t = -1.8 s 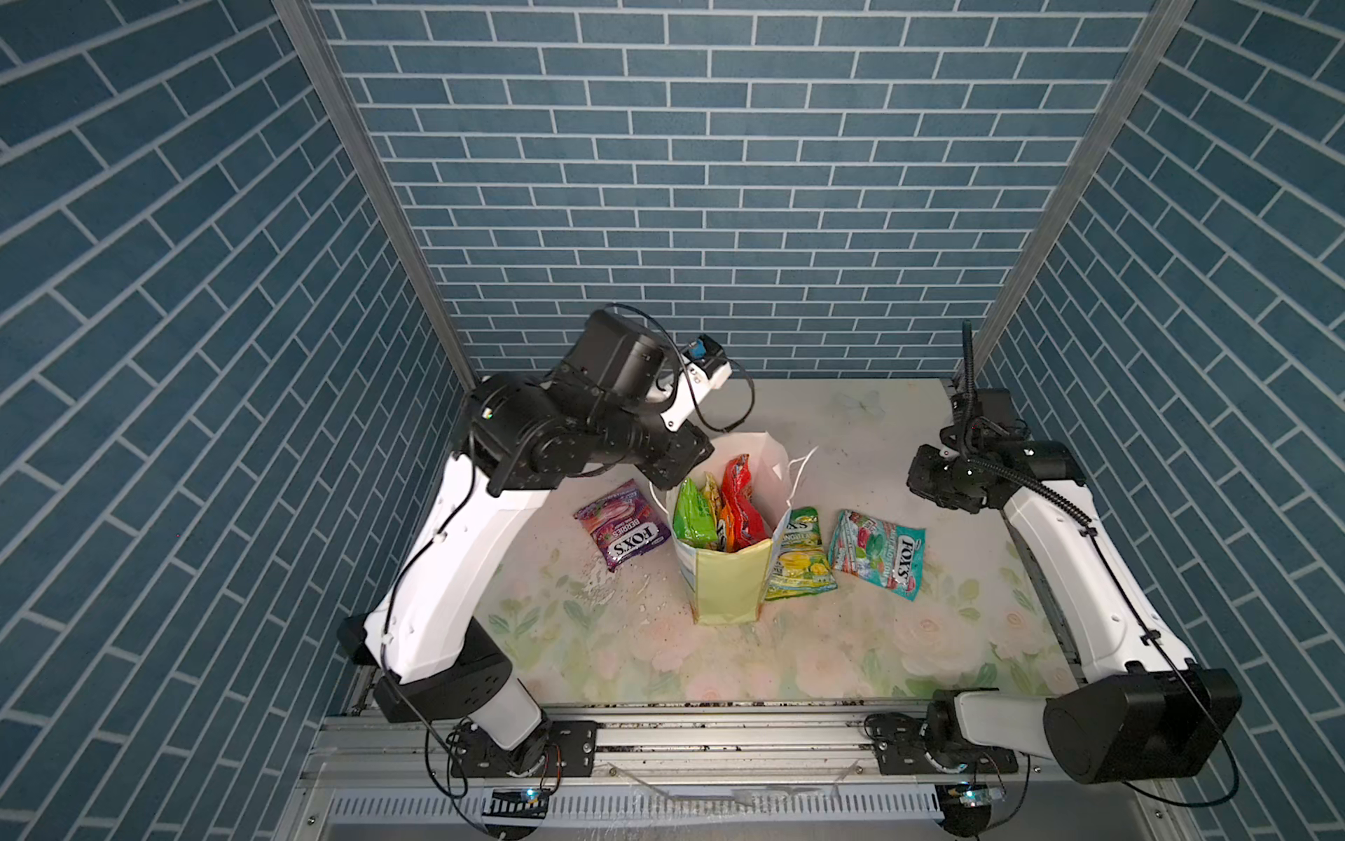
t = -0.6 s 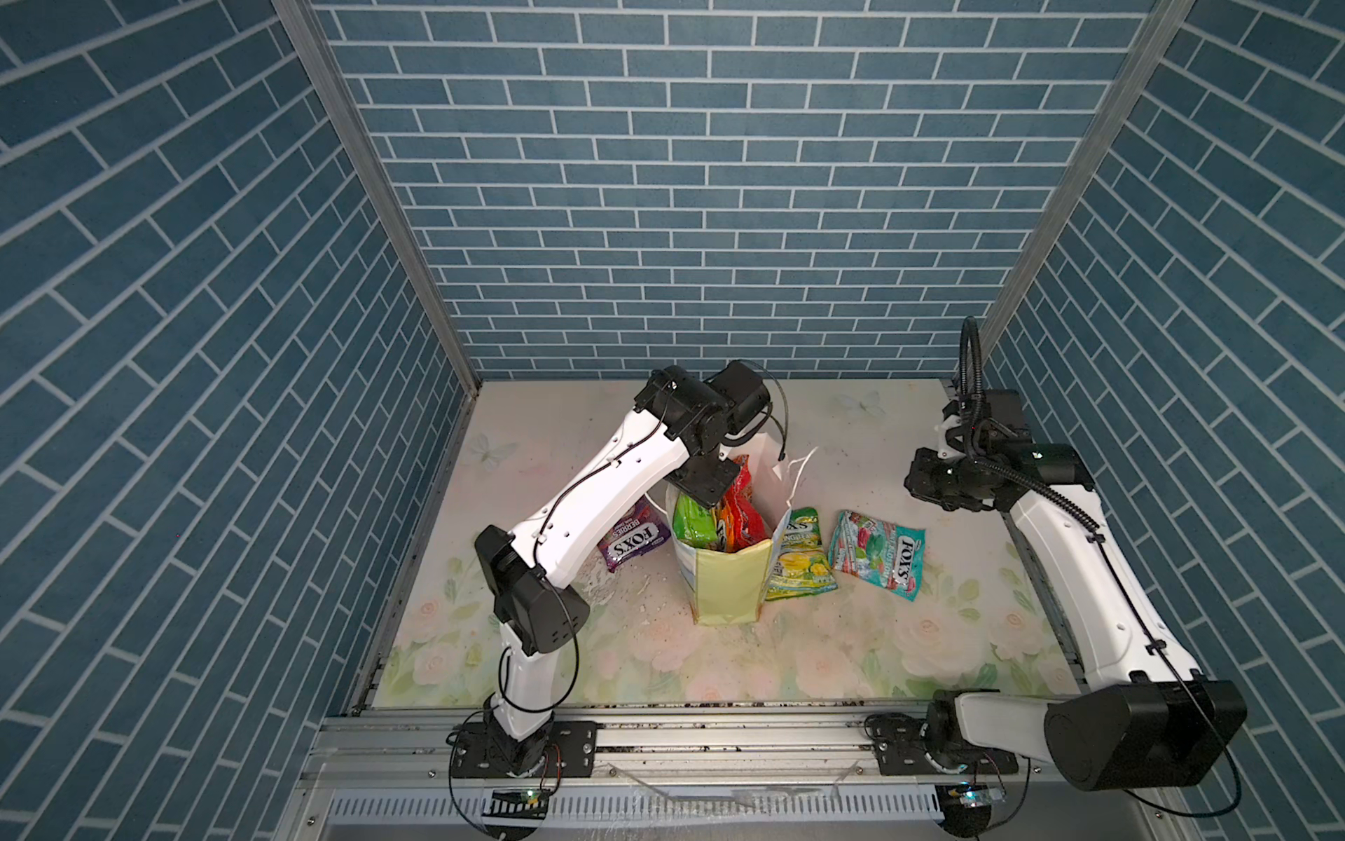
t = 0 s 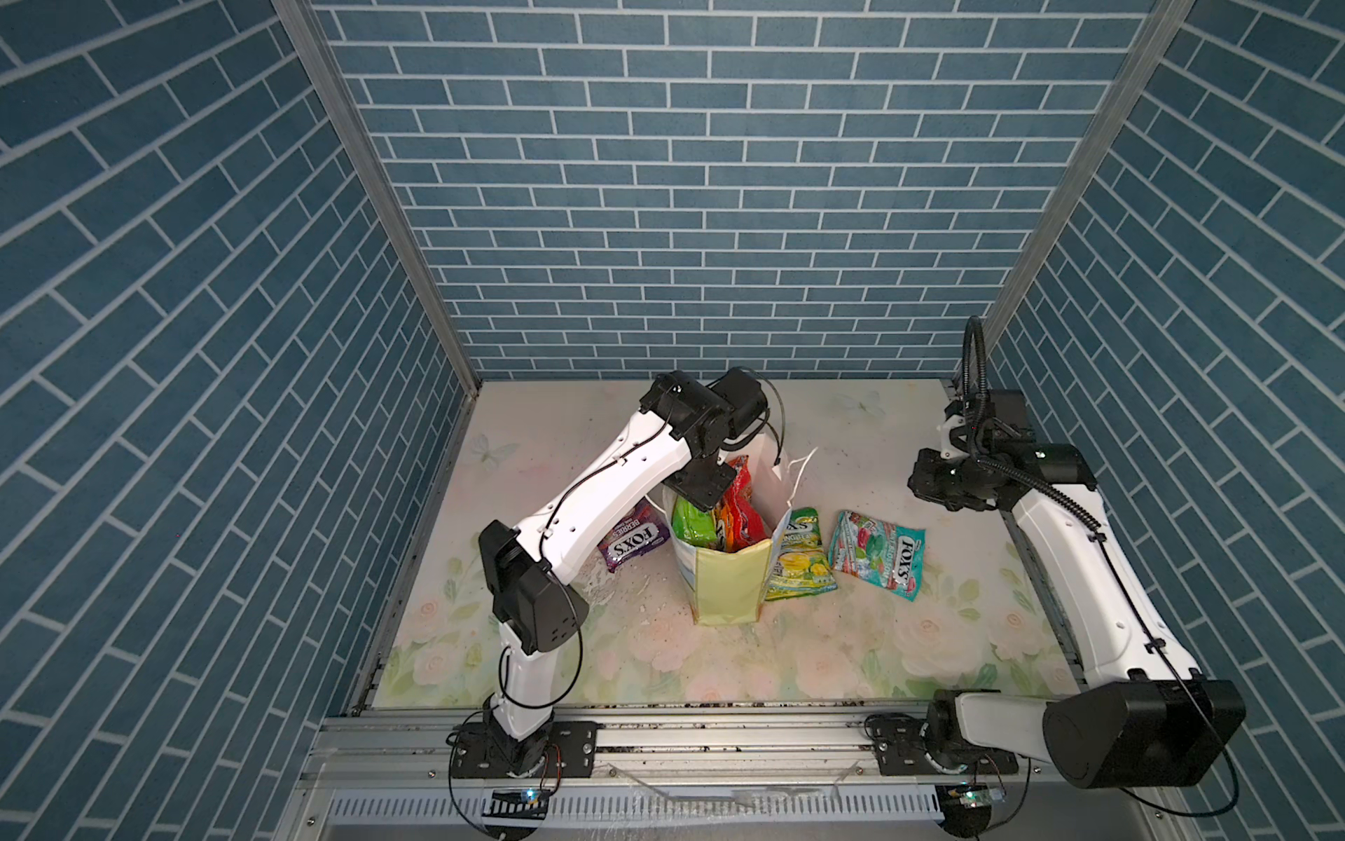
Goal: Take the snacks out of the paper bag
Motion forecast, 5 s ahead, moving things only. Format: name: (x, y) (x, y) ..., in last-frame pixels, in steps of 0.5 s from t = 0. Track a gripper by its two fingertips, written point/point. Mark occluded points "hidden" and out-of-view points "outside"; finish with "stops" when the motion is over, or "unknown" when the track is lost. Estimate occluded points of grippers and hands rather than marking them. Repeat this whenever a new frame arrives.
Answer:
green chip bag: (698, 534) (698, 534) (700, 533) (702, 532) (710, 526) (710, 522) (710, 520) (710, 517) (708, 514) stops
robot's left gripper: (680, 485)/(702, 500) (682, 487)/(702, 501) (689, 486)/(700, 494) (695, 484)/(695, 484) (712, 473)/(712, 473) (708, 467)/(708, 467) (711, 465)/(711, 465) (708, 458)/(708, 458) (706, 450)/(706, 450) (706, 444)/(706, 444) (707, 434)/(707, 434)
robot's right gripper: (910, 483)/(920, 485) (912, 484)/(922, 487) (913, 484)/(923, 487) (912, 484)/(922, 486) (865, 468)/(872, 471) (830, 487)/(837, 488) (819, 481)/(826, 483) (807, 489)/(815, 491) stops

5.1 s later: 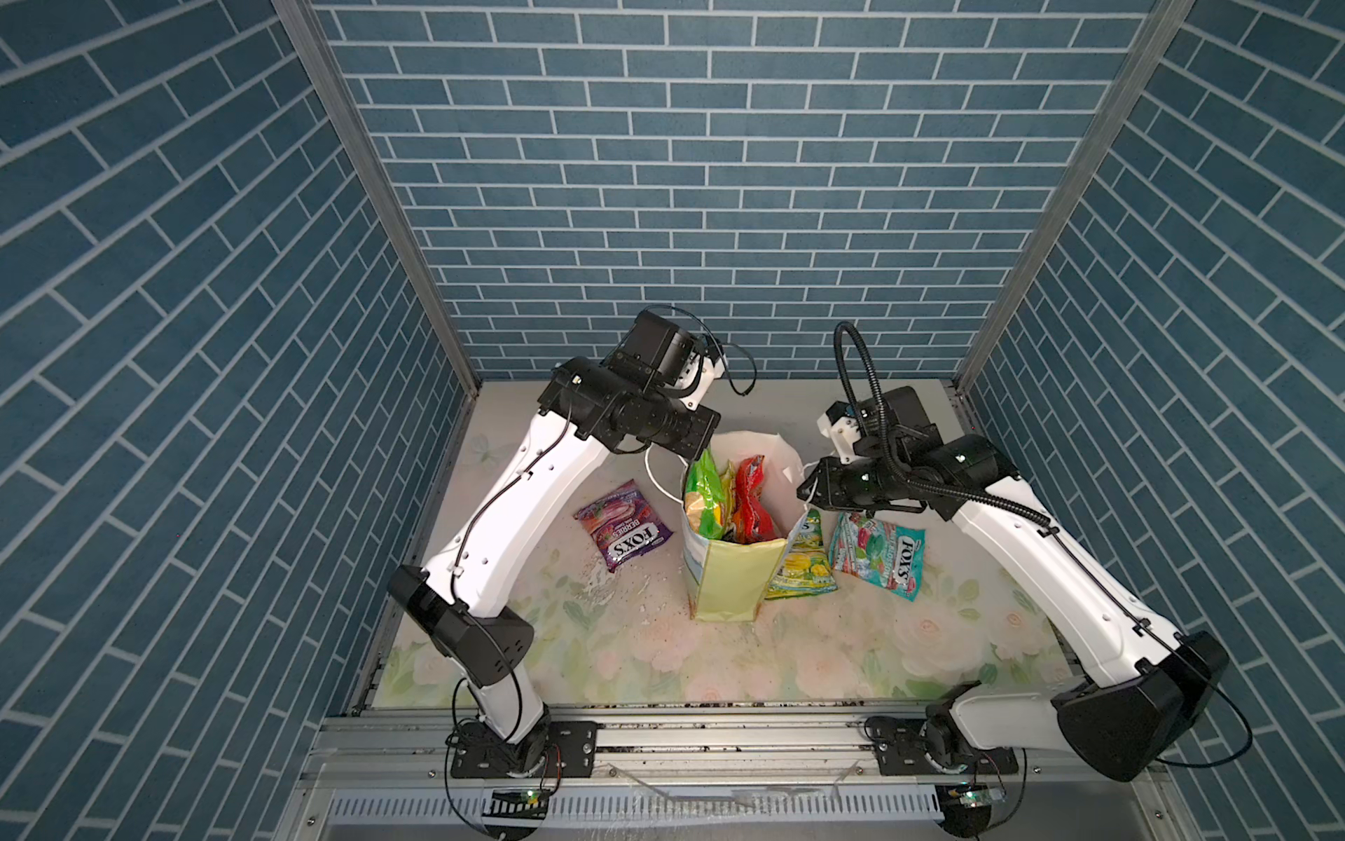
green chip bag: (706, 505) (702, 491) (701, 473) (690, 466) (662, 502) (634, 539) (607, 578) (585, 630) stops
robot's left gripper: (707, 434)/(707, 434) (701, 424)/(701, 424) (701, 401)/(701, 401) (685, 371)/(685, 371) (662, 333)/(662, 333) (595, 304)/(595, 304) (564, 331)/(564, 331) (595, 379)/(595, 379) (604, 421)/(613, 423) (599, 463)/(622, 468) (624, 500)/(648, 505)
robot's right gripper: (798, 494)/(806, 495) (792, 494)/(800, 494) (789, 493)/(798, 494) (789, 492)/(797, 493) (785, 492)/(794, 492) (784, 493)/(793, 493) (783, 492)/(791, 493) (783, 492)/(792, 492) (784, 492)/(793, 492) (788, 484)/(798, 484) (823, 485)/(842, 485)

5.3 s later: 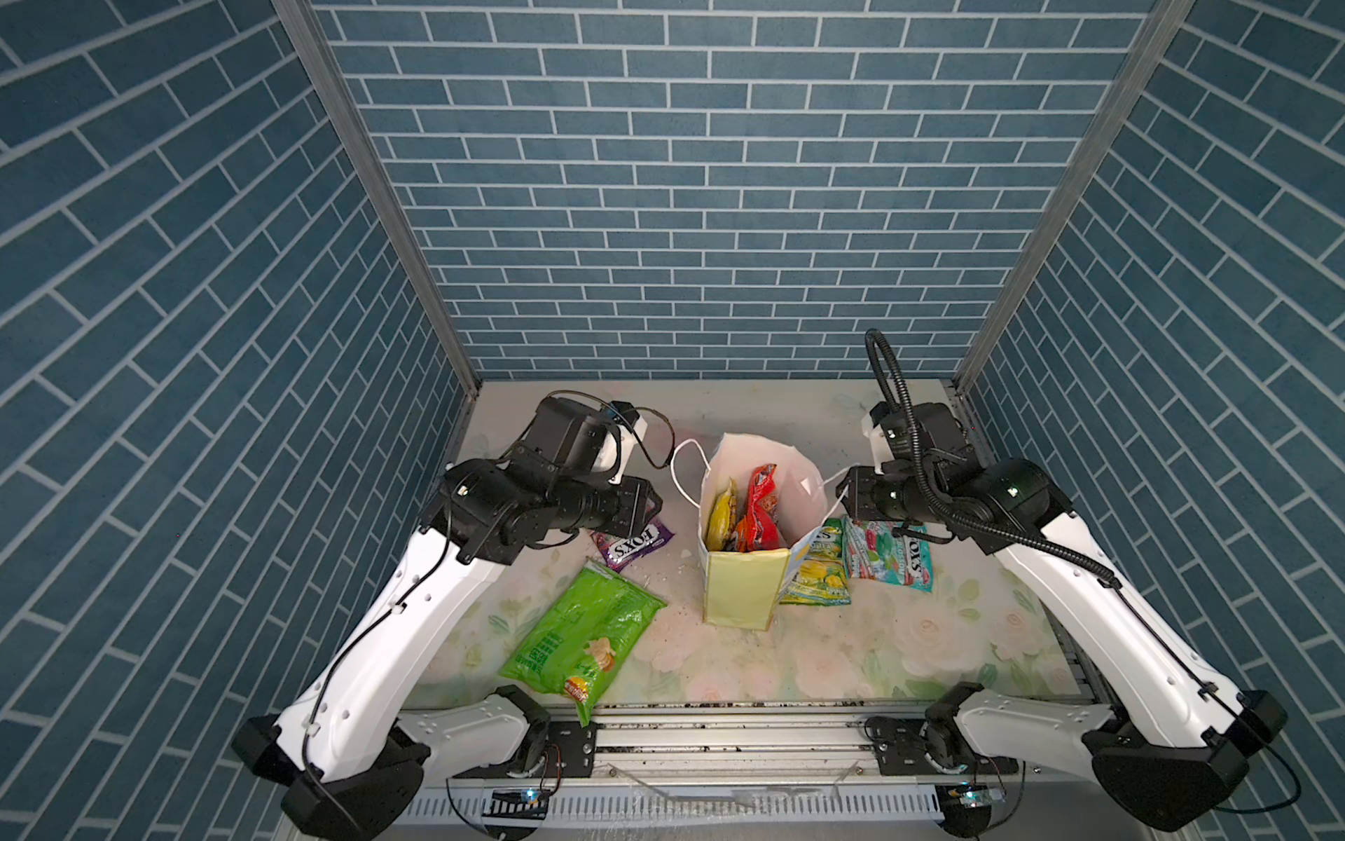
paper bag: (754, 536) (754, 536) (754, 536) (754, 536) (754, 536) (754, 536) (754, 534) (752, 530) (742, 507) (742, 507) (744, 528)
yellow snack bag: (721, 521) (725, 521) (725, 521) (725, 521) (725, 521) (725, 521) (725, 518) (725, 511) (727, 488) (723, 484) (736, 500)
orange candy packet: (740, 536) (744, 536) (744, 536) (744, 536) (744, 536) (744, 536) (744, 534) (744, 528) (736, 509) (731, 505) (736, 528)
robot's left gripper: (637, 501)/(661, 506) (661, 495)/(685, 501) (673, 493)/(699, 501) (687, 492)/(714, 504) (691, 493)/(716, 506) (698, 489)/(723, 502) (711, 494)/(722, 499) (710, 483)/(710, 483) (710, 438)/(710, 438) (716, 443)/(717, 443) (733, 463)/(733, 463)
robot's right gripper: (839, 490)/(859, 491) (835, 493)/(856, 494) (854, 500)/(875, 503) (862, 497)/(886, 502) (859, 496)/(889, 506) (861, 498)/(890, 512) (866, 499)/(892, 511) (866, 499)/(891, 511) (864, 487)/(889, 497) (869, 469)/(891, 479) (833, 484)/(850, 491)

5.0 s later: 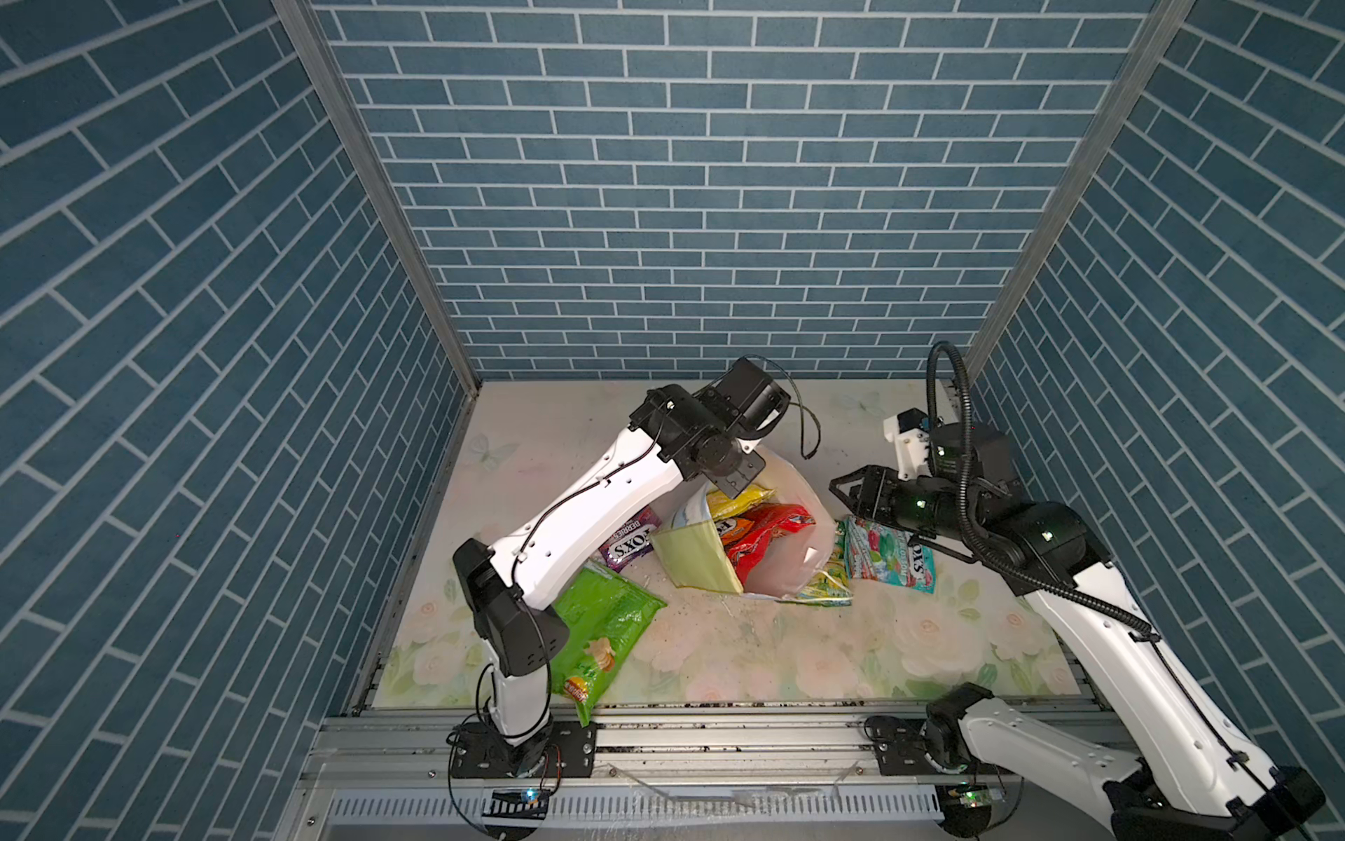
robot's left gripper: (733, 463)/(733, 463) (743, 474)/(743, 474) (754, 491)/(754, 491) (756, 494)/(756, 494) (757, 496)/(757, 496) (759, 496)/(759, 496) (760, 498)/(760, 499) (761, 500)/(761, 500) (760, 499)/(760, 499) (756, 498)/(756, 498) (750, 491)/(750, 491)
robot's right gripper: (833, 484)/(850, 491) (793, 535)/(810, 539) (778, 541)/(794, 549) (775, 537)/(792, 546) (768, 536)/(782, 544) (748, 521)/(762, 528) (751, 530)/(764, 538) (747, 526)/(760, 534) (744, 521)/(757, 529) (746, 517)/(748, 518) (749, 510)/(749, 510)

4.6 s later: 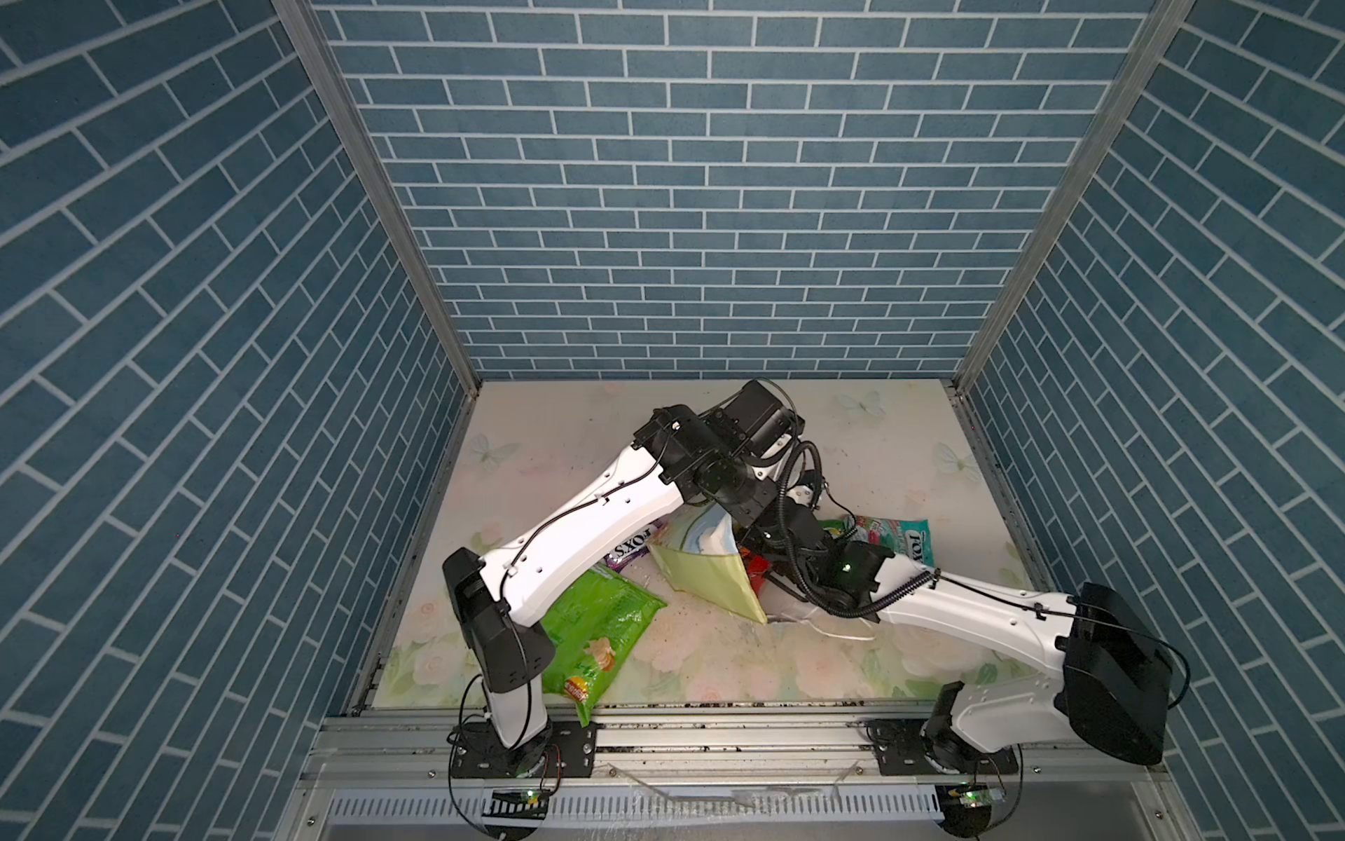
paper bag: (742, 551) (740, 545) (740, 538) (740, 535) (739, 529) stops
yellow snack bag: hidden (740, 517) (749, 511) (754, 513) (767, 509) (824, 489) (907, 479) (903, 489) (871, 502) (845, 515) (838, 512)
red snack bag: (765, 559) (763, 555) (756, 550) (754, 548) (751, 544) (753, 539) stops
orange candy packet: hidden (740, 545) (730, 540) (726, 537) (721, 529) stops
robot's left gripper: (755, 498)/(755, 498) (748, 489)/(749, 489) (741, 479)/(746, 483) (741, 473)/(747, 478) (735, 469)/(736, 470) stops
robot's right gripper: (747, 517)/(747, 517) (751, 508)/(751, 508) (765, 511)/(765, 511) (776, 514)/(776, 514) (779, 518)/(780, 518) (841, 490)/(841, 490) (936, 478)/(936, 478) (930, 485)/(930, 485) (875, 485)/(875, 485) (859, 487)/(859, 487) (856, 490)/(856, 490)

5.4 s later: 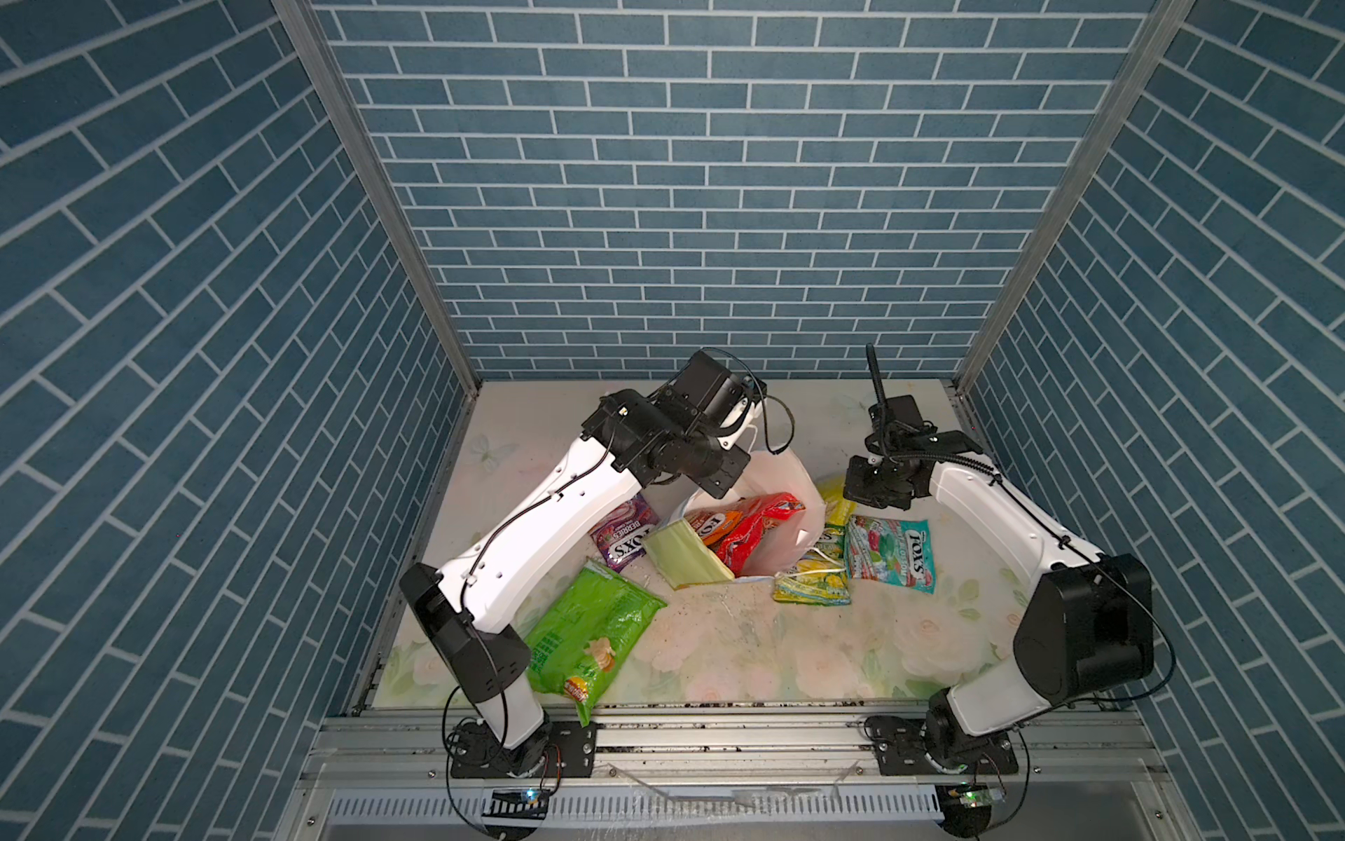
robot's left gripper: (727, 463)/(728, 464) (728, 461)/(730, 462) (728, 462)/(729, 462) (722, 464)/(723, 465) (712, 473)/(713, 474) (719, 466)/(720, 466) (725, 463)/(726, 464) (727, 462)/(728, 463) (728, 462)/(729, 463) (719, 459)/(734, 472) (700, 458)/(715, 472)
robot's right gripper: (854, 495)/(854, 495) (853, 490)/(853, 490) (859, 492)/(861, 492) (857, 487)/(871, 492) (861, 490)/(875, 496) (836, 498)/(848, 502) (818, 486)/(832, 489) (800, 474)/(814, 475) (790, 470)/(800, 470) stops

